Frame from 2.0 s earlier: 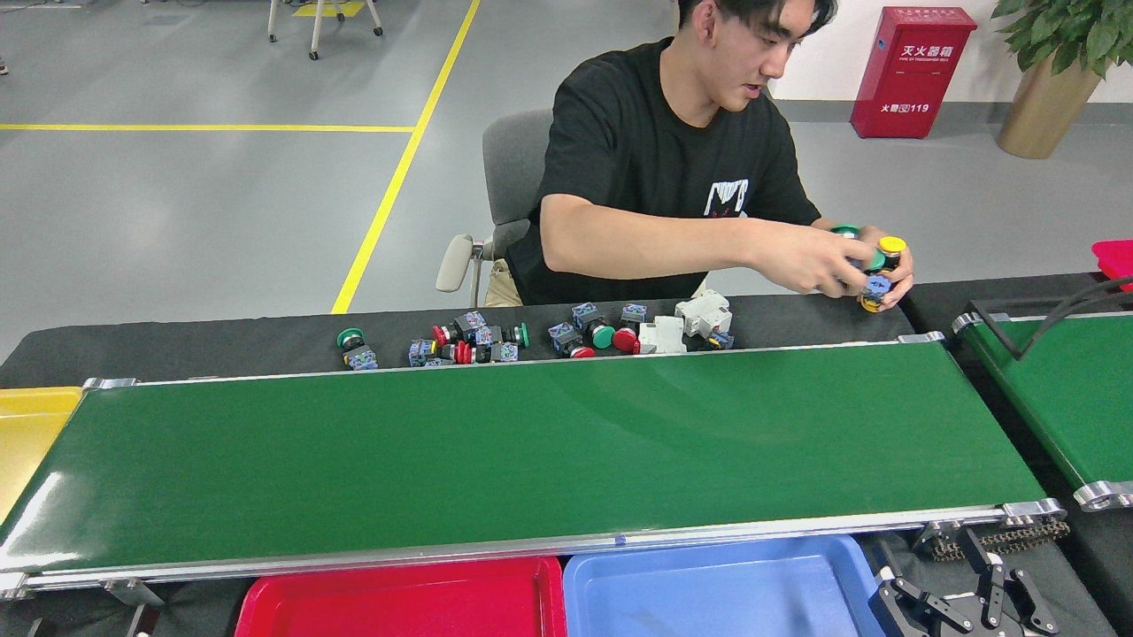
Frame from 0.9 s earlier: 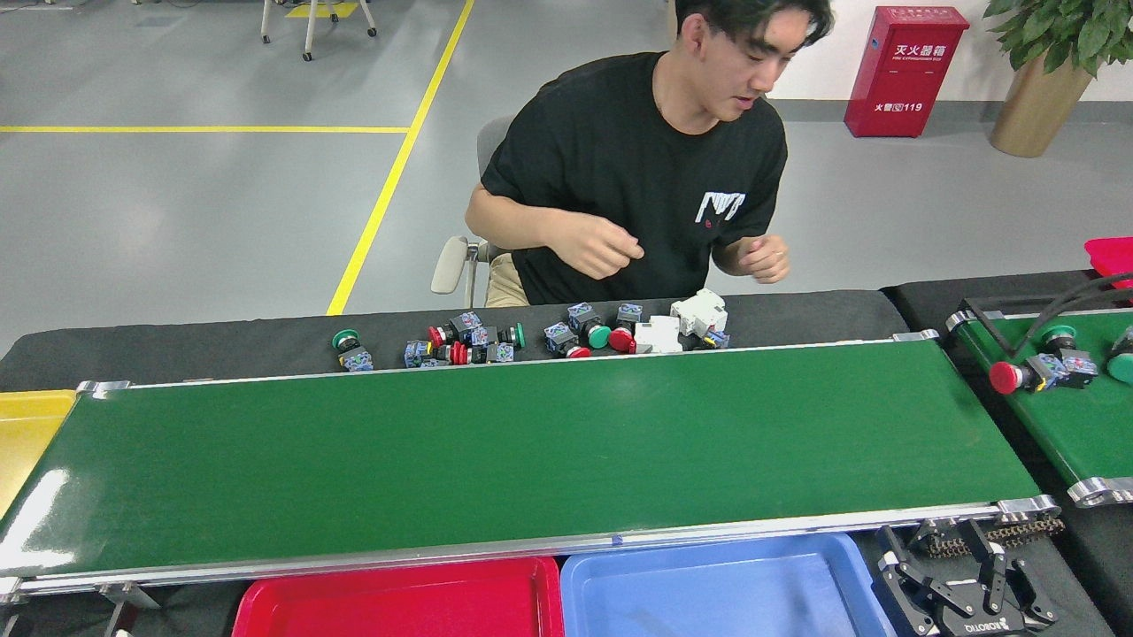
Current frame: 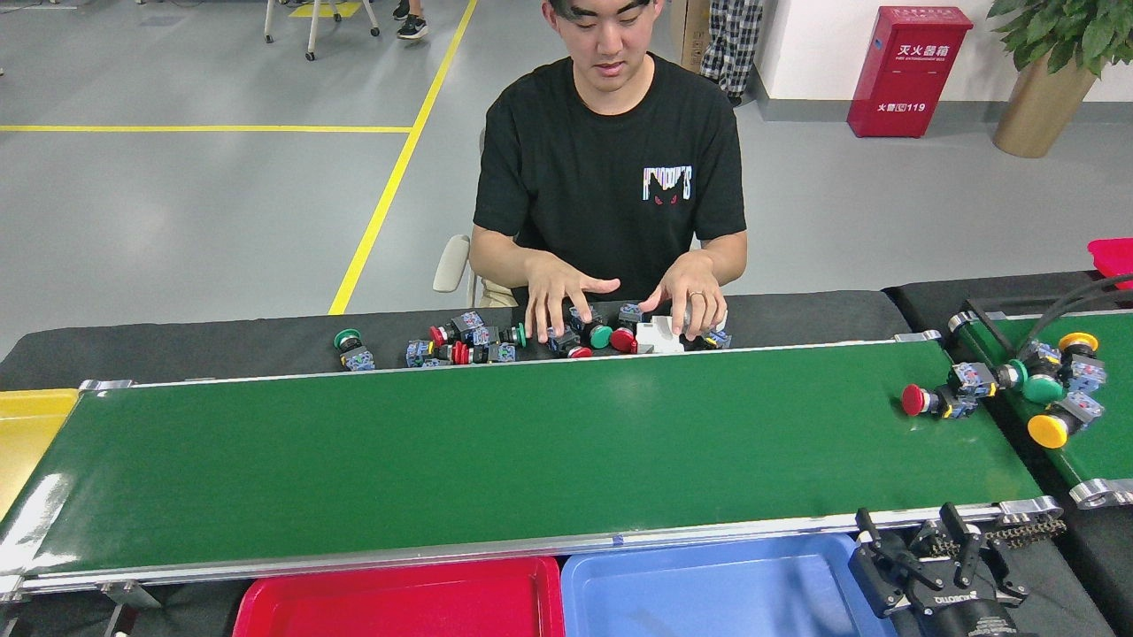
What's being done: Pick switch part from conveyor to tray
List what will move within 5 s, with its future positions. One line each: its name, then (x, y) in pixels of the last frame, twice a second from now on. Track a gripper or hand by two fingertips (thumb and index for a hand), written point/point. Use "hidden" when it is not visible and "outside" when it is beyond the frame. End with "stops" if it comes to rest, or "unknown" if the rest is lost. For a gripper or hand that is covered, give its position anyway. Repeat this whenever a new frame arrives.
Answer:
yellow push-button switch: (1064, 419) (992, 448) (958, 451) (925, 453) (781, 477) (506, 616) hidden hidden hidden hidden hidden
red push-button switch: (938, 402) (902, 402) (872, 405) (842, 407) (803, 409) (773, 411) (736, 413) (704, 415) (674, 415) (644, 403) (588, 444)
green push-button switch: (984, 377) (930, 373) (888, 372) (858, 375) (822, 376) (794, 379) (756, 379) (727, 379) (700, 380) (677, 373) (641, 371)
green push-button switch: (1041, 373) (976, 400) (939, 409) (911, 414) (870, 404) (838, 407) (800, 407) (769, 409) (740, 408) (711, 398) (676, 397)
yellow push-button switch: (1080, 363) (1031, 372) (1008, 394) (986, 418) (947, 419) (916, 423) (878, 421) (846, 424) (819, 427) (789, 430) (751, 432)
white circuit breaker: (659, 336) (659, 336) (662, 331) (893, 229) (1102, 358) (1049, 370) (1014, 385) (971, 399) (948, 410) (921, 414) (886, 416)
white circuit breaker: (699, 315) (697, 319) (691, 320) (882, 220) (1091, 292) (920, 222) (820, 291) (911, 254) (1101, 212) hidden (1100, 337)
red push-button switch: (566, 343) (570, 343) (577, 342) (584, 336) (596, 327) (724, 292) (1117, 322) (1095, 380) (1042, 400) (995, 437) (958, 439)
green push-button switch: (589, 326) (590, 326) (593, 329) (591, 320) (599, 312) (712, 280) (1117, 317) (1077, 352) (1043, 371) (1004, 403) (976, 418)
red push-button switch: (625, 327) (618, 329) (621, 333) (611, 318) (614, 306) (643, 251) hidden hidden (1100, 329) (1074, 350) (1040, 384)
red push-button switch: (705, 340) (705, 340) (706, 340) (710, 340) (707, 340) (709, 340) (702, 340) (703, 340) (709, 340) (711, 340) (674, 340)
green push-button switch: (352, 352) (352, 352) (352, 352) (356, 350) (353, 352) (355, 351) (347, 354) (347, 354) (353, 351) (358, 348) (383, 346)
hand on the left: (618, 283)/(588, 320) (625, 303)/(613, 345) (632, 318)/(614, 350) (621, 304)/(609, 329) (625, 289)/(615, 320) (725, 248)/(730, 279) (1083, 302)/(1108, 288) (896, 212)/(915, 211) (583, 302)/(573, 311) (544, 306)/(522, 318) (420, 324)/(377, 346)
hand on the right: (643, 306)/(676, 331) (652, 313)/(671, 341) (664, 299)/(674, 324) (858, 219)/(916, 210) (1080, 296)/(1096, 287) (907, 196)/(929, 207) (786, 281)/(830, 291) (887, 257)/(934, 258) (1093, 216)/(1127, 194) (1031, 272)/(1049, 240) (645, 333)/(665, 345)
robot's right gripper: (943, 511)/(864, 516) (950, 506)/(870, 508) (981, 481)/(901, 474) (920, 450)/(899, 447) (783, 443)/(779, 445) (553, 542)/(519, 619) (819, 529)/(758, 541) (796, 437)/(730, 442) (722, 412)/(659, 420) (662, 409)/(654, 411) (619, 415)/(617, 416)

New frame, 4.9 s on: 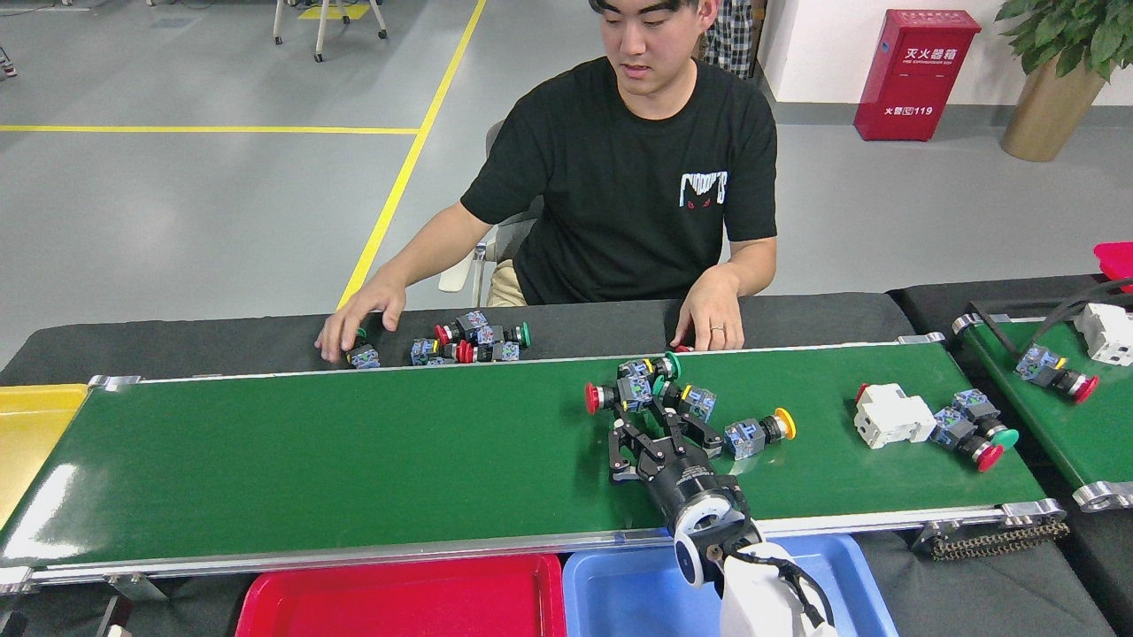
red push-button switch: (620, 395) (478, 618) hidden hidden hidden hidden hidden hidden hidden hidden hidden
green push-button switch: (650, 370) (612, 375) (579, 375) (550, 378) (522, 380) (489, 380) (442, 385) (404, 387) (372, 387) (352, 386) (337, 383)
green push-button switch: (685, 396) (645, 400) (612, 403) (581, 405) (551, 407) (516, 407) (469, 414) (429, 416) (385, 416) (357, 467) (370, 569)
yellow push-button switch: (759, 432) (721, 434) (686, 437) (654, 438) (622, 440) (585, 441) (536, 444) (507, 447) (474, 453) (450, 453) (429, 452)
white circuit breaker: (894, 416) (856, 418) (822, 418) (791, 420) (766, 421) (726, 416) (684, 456) (676, 587) (681, 615) (690, 617) (697, 618)
white circuit breaker: (1108, 333) (1070, 351) (1036, 368) (995, 388) (968, 404) (932, 407) (883, 400) (846, 400) (817, 405) (800, 412) (784, 418)
red push-button switch: (967, 439) (928, 441) (893, 441) (863, 443) (836, 443) (795, 425) (743, 421) (705, 423) (673, 427) (652, 431) (611, 429)
green push-button switch: (984, 418) (948, 419) (914, 421) (883, 424) (857, 427) (822, 419) (773, 416) (735, 417) (705, 422) (684, 426) (641, 413)
red push-button switch: (1057, 373) (978, 419) (946, 421) (917, 424) (890, 427) (857, 426) (809, 421) (770, 423) (740, 427) (719, 432) (675, 425)
green push-button switch: (503, 336) (542, 329) (557, 326) (646, 309) (914, 223) (1120, 285) (1072, 370) (932, 394) (884, 405) (869, 414) (853, 421)
red push-button switch: (703, 340) (575, 341) (568, 340) (644, 325) (937, 235) hidden (1055, 340) (1014, 351) (962, 376) (943, 393) (931, 404)
red push-button switch: (490, 352) (544, 348) (548, 343) (648, 324) (953, 218) hidden (1108, 363) (1050, 374) (983, 404) (958, 419) (945, 430)
red push-button switch: (441, 352) (496, 343) (497, 339) (498, 338) (503, 338) (503, 338) (486, 340) (514, 340) (914, 250) (1085, 327) (1078, 378)
green push-button switch: (437, 361) (485, 356) (485, 354) (486, 353) (491, 351) (490, 350) (474, 352) (501, 348) (918, 248) (1091, 305) (1090, 350)
green push-button switch: (361, 347) (460, 345) (438, 345) (441, 345) (448, 344) (448, 343) (430, 345) (404, 342) (410, 339) (429, 324) (773, 293)
red push-button switch: (462, 327) (485, 322) (470, 322) (467, 322) (473, 322) (473, 322) (454, 324) (427, 324) (433, 321) (452, 308) (771, 259)
hand on the left: (390, 327)/(347, 347) (527, 314)/(483, 345) (502, 324)/(456, 350) (500, 323)/(457, 346) (505, 323)/(464, 348) (506, 324)/(466, 349) (485, 324)/(447, 355) (460, 330)/(423, 351) (469, 327)/(430, 340) (481, 313)/(449, 322) (779, 308)/(788, 305)
hand on the right: (674, 343)/(701, 349) (540, 296)/(540, 335) (543, 309)/(545, 348) (629, 298)/(632, 331) (898, 200)/(935, 207) (1104, 278)/(1129, 287) (712, 221)/(750, 227) (530, 307)/(534, 327) (902, 244)/(934, 255) (990, 239)/(1050, 237) outside
robot's left gripper: (27, 616)/(123, 604) (27, 617)/(124, 604) (27, 616)/(124, 604) (29, 616)/(125, 604) (170, 561)/(248, 581) (445, 446)/(508, 486) (433, 417)/(495, 438) (403, 410)/(467, 424) (386, 406)/(394, 407) (365, 469)/(369, 470) (309, 601)/outside
robot's right gripper: (636, 407)/(634, 408) (522, 550)/(476, 627) (725, 495)/(652, 506) (818, 462)/(744, 457) (815, 440)/(744, 435) (733, 415)/(725, 415) (690, 480)/(678, 488) (754, 528)/(698, 561) (800, 479)/(726, 480) (770, 446)/(698, 450) (667, 421)/(652, 424)

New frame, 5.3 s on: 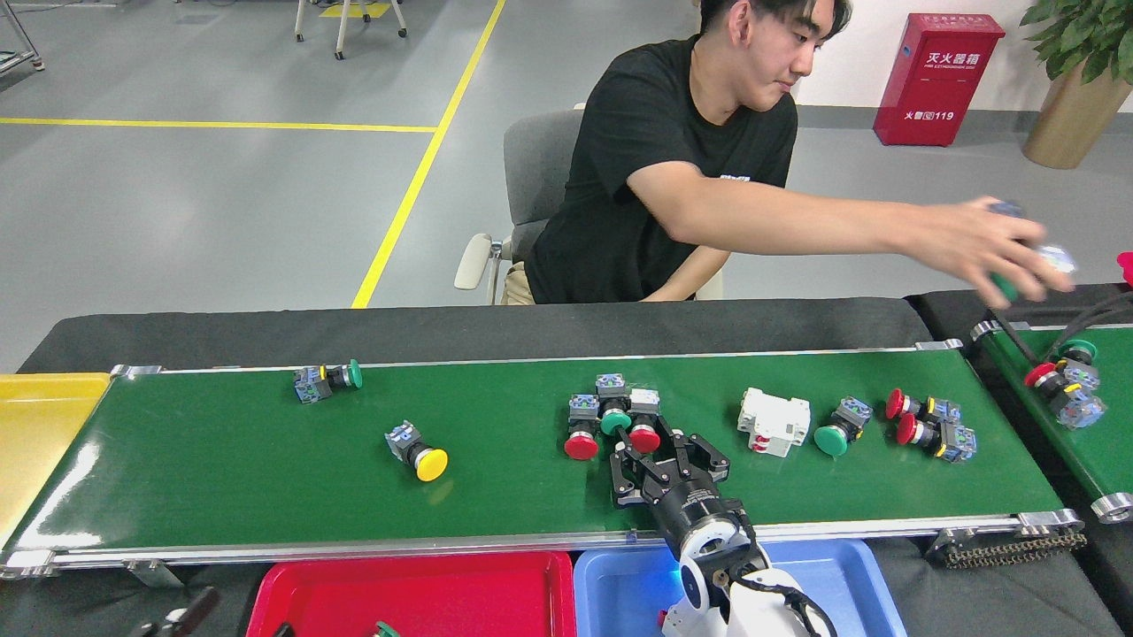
green push-button switch: (328, 380) (282, 385) (237, 392) (200, 396) (171, 395) (150, 392) (114, 393) (82, 393) (42, 414) (2, 437) (18, 424)
yellow push-button switch: (416, 451) (368, 455) (320, 462) (280, 466) (235, 463) (210, 462) (266, 583) (318, 632) (322, 635) (321, 635) (331, 628)
white circuit breaker: (774, 421) (729, 423) (685, 423) (648, 424) (615, 426) (590, 426) (553, 429) (522, 432) (485, 434) (447, 437) (428, 432)
red push-button switch: (582, 426) (506, 428) (463, 432) (427, 435) (394, 435) (367, 435) (330, 438) (297, 440) (259, 443) (220, 446) (229, 441)
green push-button switch: (612, 403) (562, 416) (518, 418) (483, 421) (450, 421) (424, 422) (388, 424) (356, 426) (318, 429) (280, 432) (283, 409)
red push-button switch: (644, 419) (524, 530) hidden hidden hidden hidden hidden hidden hidden hidden hidden
green push-button switch: (843, 425) (798, 425) (754, 423) (717, 424) (689, 425) (678, 422) (553, 491) (447, 599) (435, 613) (434, 614) (446, 606)
red push-button switch: (922, 410) (879, 409) (835, 406) (800, 406) (767, 408) (743, 405) (710, 406) (680, 409) (643, 410) (606, 412) (586, 403)
red push-button switch: (937, 437) (891, 435) (846, 433) (810, 433) (778, 435) (754, 434) (718, 438) (687, 440) (649, 441) (611, 442) (592, 432)
red push-button switch: (1062, 393) (946, 421) (902, 418) (867, 419) (834, 422) (809, 424) (774, 428) (743, 431) (706, 433) (668, 433) (644, 432)
green push-button switch: (1078, 364) (1009, 390) (943, 411) (904, 419) (872, 422) (847, 425) (813, 429) (782, 432) (745, 433) (707, 433) (693, 420)
green push-button switch: (1030, 273) (1127, 389) (1055, 385) (987, 401) (944, 412) (920, 417) (887, 421) (858, 423) (823, 424) (786, 425) (766, 428)
red push-button switch: (1009, 225) (1111, 339) (1059, 345) (1026, 364) (980, 385) (951, 394) (919, 398) (892, 400) (856, 401) (820, 402) (801, 407)
robot's left gripper: (186, 604)/(262, 629) (80, 611)/(172, 607) (204, 532)/(287, 544) (238, 493)/(314, 498) (195, 469)/(268, 465) (218, 461)/(222, 460) (246, 586)/(308, 618) (179, 587)/(253, 604) (77, 548)/(163, 545) (163, 470)/(236, 473) (198, 418)/(228, 417)
robot's right gripper: (639, 421)/(637, 421) (558, 518)/(501, 577) (654, 495)/(589, 531) (821, 456)/(745, 448) (725, 424)/(655, 428) (680, 419)/(678, 419) (585, 460)/(562, 472) (520, 529)/(458, 593) (776, 500)/(700, 500) (701, 456)/(629, 469) (667, 427)/(600, 444)

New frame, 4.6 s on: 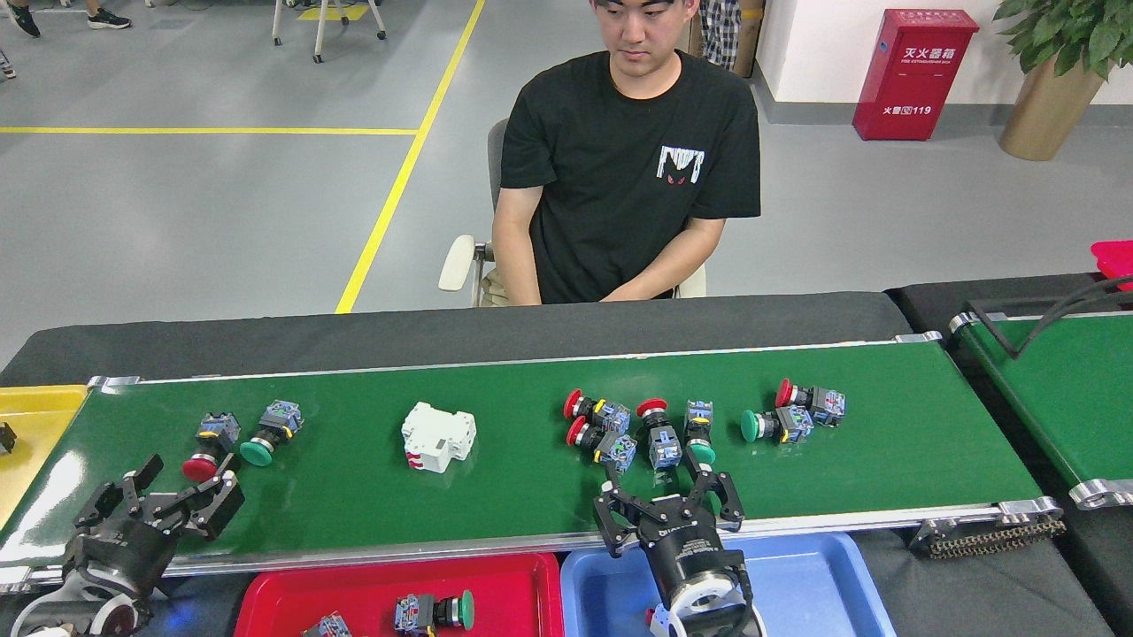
green push-button switch: (0, 439) (23, 420) (27, 415) (7, 426) (4, 430) hidden hidden hidden hidden hidden hidden
white circuit breaker: (437, 437) (425, 430) (399, 430) (352, 437) (304, 444) (253, 453) (214, 458) (199, 453) (212, 442) (395, 503) (602, 582)
red push-button switch: (211, 448) (235, 439) (271, 495) (308, 602) hidden hidden hidden hidden hidden hidden hidden
green push-button switch: (271, 432) (286, 402) (276, 388) (226, 396) (178, 405) (127, 415) (90, 419) (60, 421) (32, 433) (24, 438) (23, 439)
green push-button switch: (434, 614) (449, 604) (453, 602) (443, 610) (435, 614) stops
red push-button switch: (597, 412) (583, 400) (555, 392) (505, 390) (460, 395) (413, 401) (377, 404) (348, 407) (320, 408) (287, 412) (252, 416)
red push-button switch: (602, 442) (589, 429) (551, 431) (481, 459) (427, 481) (377, 488) (337, 491) (303, 495) (271, 494) (232, 498) (192, 503)
red push-button switch: (657, 435) (640, 431) (602, 435) (533, 497) (496, 596) hidden hidden hidden hidden hidden hidden
green push-button switch: (697, 434) (692, 416) (672, 406) (629, 408) (584, 410) (537, 413) (501, 415) (472, 417) (443, 419) (408, 422) (373, 425)
green push-button switch: (777, 425) (763, 429) (737, 432) (694, 432) (647, 434) (601, 436) (564, 438) (532, 441) (502, 444) (466, 447) (429, 450)
red push-button switch: (811, 402) (799, 408) (775, 411) (731, 409) (686, 411) (640, 412) (605, 413) (575, 415) (545, 417) (512, 420) (477, 423)
robot's left gripper: (166, 460)/(238, 461) (213, 415)/(221, 415) (296, 489)/(300, 491) (295, 595)/outside (141, 601)/(218, 621) (108, 507)/(185, 525) (148, 473)/(215, 488) (190, 455)/(205, 458) (211, 455)/(214, 456) (387, 471)/(391, 473) (581, 589)/outside
robot's right gripper: (682, 451)/(612, 465) (661, 422)/(598, 440) (599, 412)/(597, 413) (509, 511)/(446, 574) (577, 521)/(514, 576) (833, 539)/(754, 539) (842, 546)/(763, 547) (849, 552)/(769, 554) (878, 549)/(796, 553) (914, 531)/(831, 534) (943, 522)/(858, 525)

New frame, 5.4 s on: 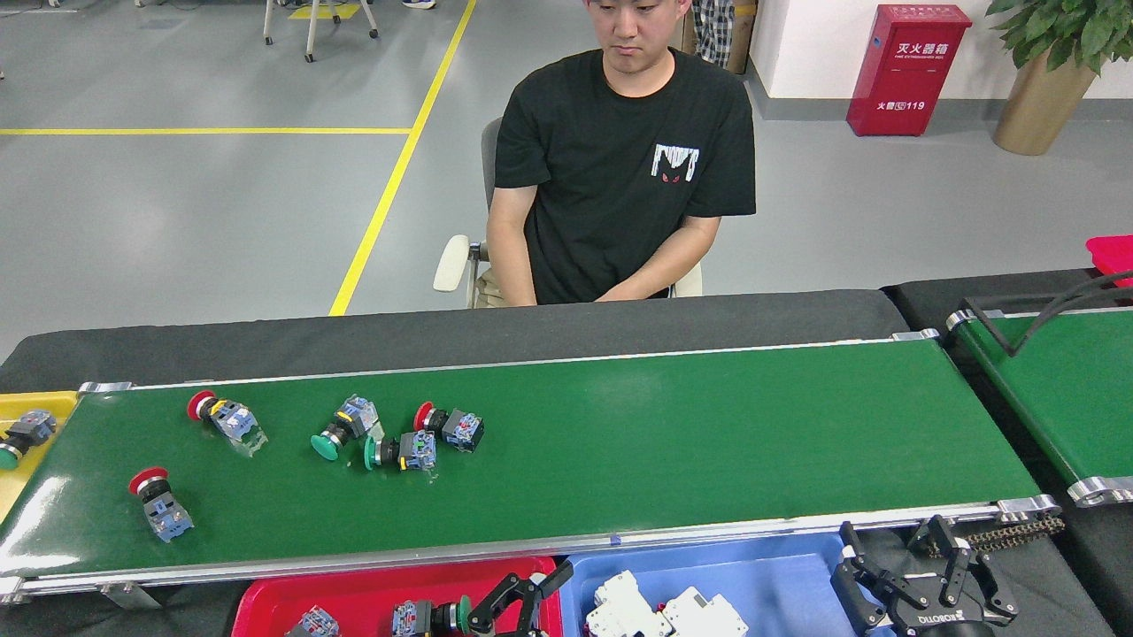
green push-button switch: (23, 439) (29, 435) (28, 435) (19, 439) (6, 444) (1, 447) (3, 445) stops
red push-button switch: (225, 419) (194, 418) (161, 420) (118, 426) (68, 433) (29, 447) (0, 472) (2, 483) stops
red push-button switch: (161, 504) (126, 503) (87, 506) (40, 517) (7, 527) hidden hidden hidden hidden hidden hidden
green push-button switch: (345, 426) (314, 427) (279, 430) (235, 435) (189, 444) (194, 462) (268, 513) (339, 588) (377, 607) stops
green push-button switch: (400, 453) (367, 453) (331, 455) (289, 456) (246, 451) (249, 450) (296, 459) (268, 460) (236, 461) (196, 465) (156, 468)
red push-button switch: (450, 425) (418, 426) (383, 428) (342, 433) (297, 438) (291, 435) (325, 426) (299, 426) (268, 427) (231, 432) (192, 436)
robot's left gripper: (570, 571)/(634, 635) (154, 574)/(237, 582) (149, 514)/(223, 529) (188, 460)/(255, 472) (156, 455)/(220, 459) (197, 446)/(207, 446) (291, 521)/(299, 527) (302, 584)/outside (115, 603)/(197, 618) (93, 533)/(177, 536) (88, 503)/(167, 501)

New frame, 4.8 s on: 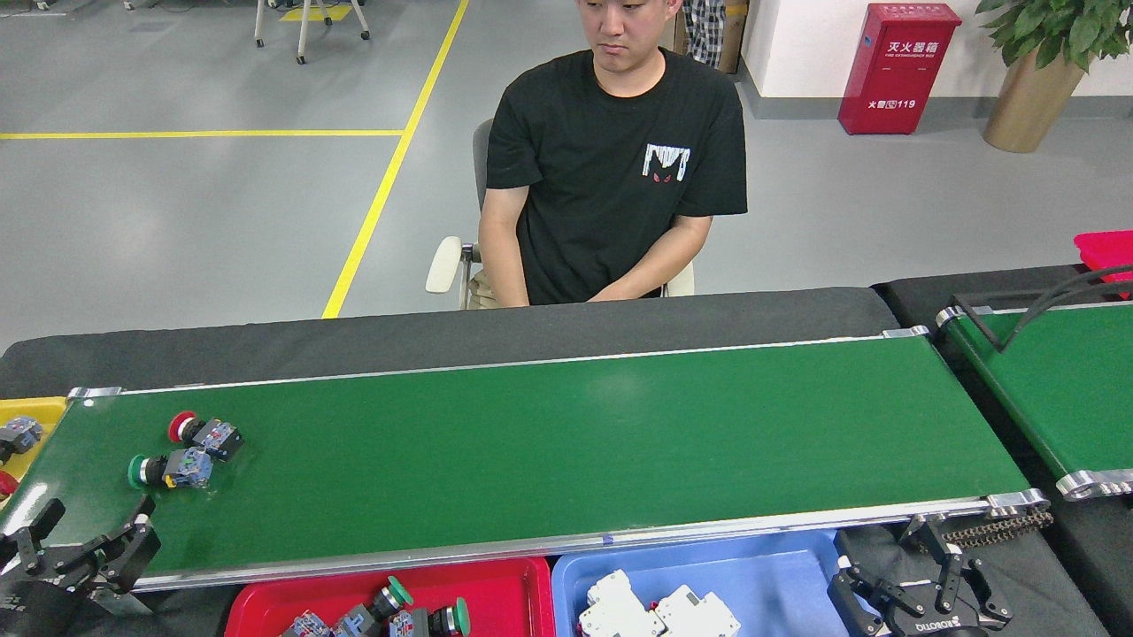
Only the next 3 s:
green push-button switch: (170, 469) (134, 468) (112, 456) (128, 441) (213, 483) (343, 590) (398, 635)
red push-button switch: (205, 435) (169, 438) (135, 429) (113, 422) (91, 425) (62, 426) (40, 432)
robot's left gripper: (64, 505)/(148, 502) (102, 487)/(178, 481) (118, 460)/(143, 455) (128, 456)/(142, 453) (249, 559)/(271, 572) (297, 607)/outside (67, 632)/(157, 630)
robot's right gripper: (928, 528)/(847, 536) (919, 529)/(839, 539) (917, 530)/(837, 539) (916, 530)/(836, 539) (915, 530)/(835, 540) (924, 527)/(843, 536) (953, 518)/(868, 523)

